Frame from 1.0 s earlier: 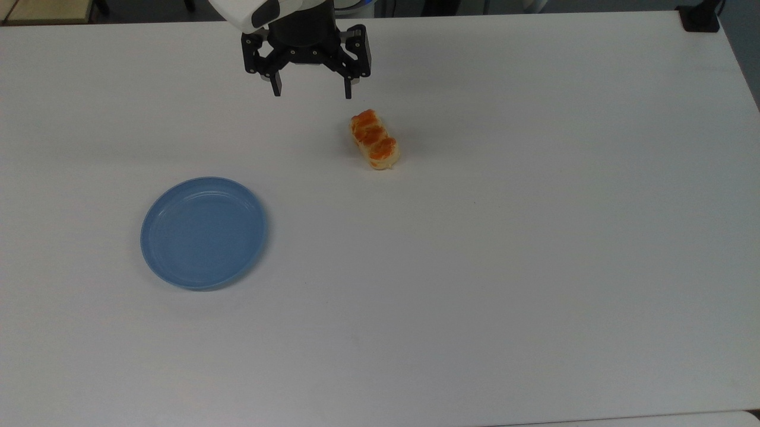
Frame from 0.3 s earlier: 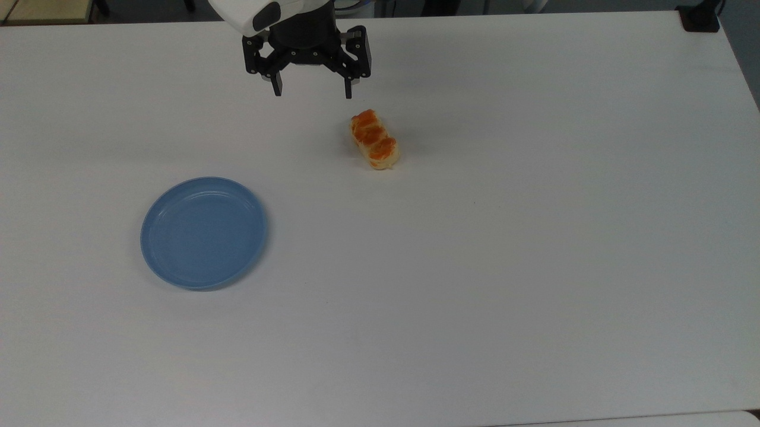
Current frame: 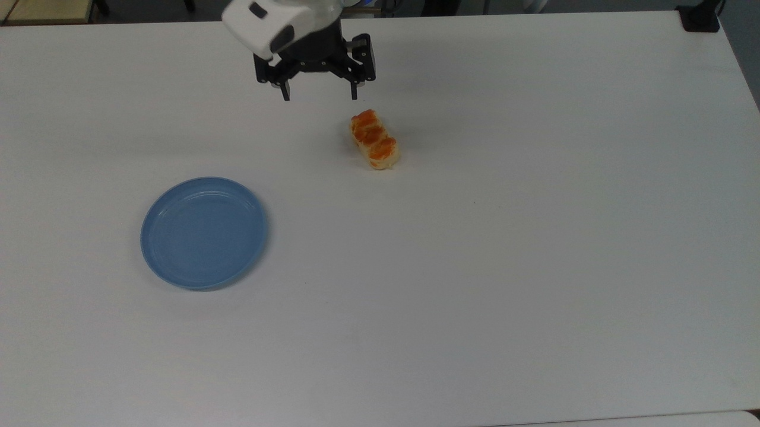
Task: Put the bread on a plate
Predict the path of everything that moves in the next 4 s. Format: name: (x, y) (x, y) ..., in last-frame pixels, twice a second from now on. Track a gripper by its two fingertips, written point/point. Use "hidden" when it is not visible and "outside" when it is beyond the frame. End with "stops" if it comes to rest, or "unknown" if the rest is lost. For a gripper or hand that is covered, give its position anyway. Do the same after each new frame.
golden bread roll: (374, 140) (374, 140) (374, 140) (374, 140) (365, 152) (258, 192) (219, 226) (214, 240) (218, 241)
gripper: (289, 95)/(349, 94) (322, 108)/(374, 95) (345, 130)/(390, 113) (356, 154)/(397, 141) (355, 162)/(371, 158) (247, 198)/(268, 199) (201, 234)/(223, 237) (180, 231)/(235, 238) (193, 173)/(253, 180)

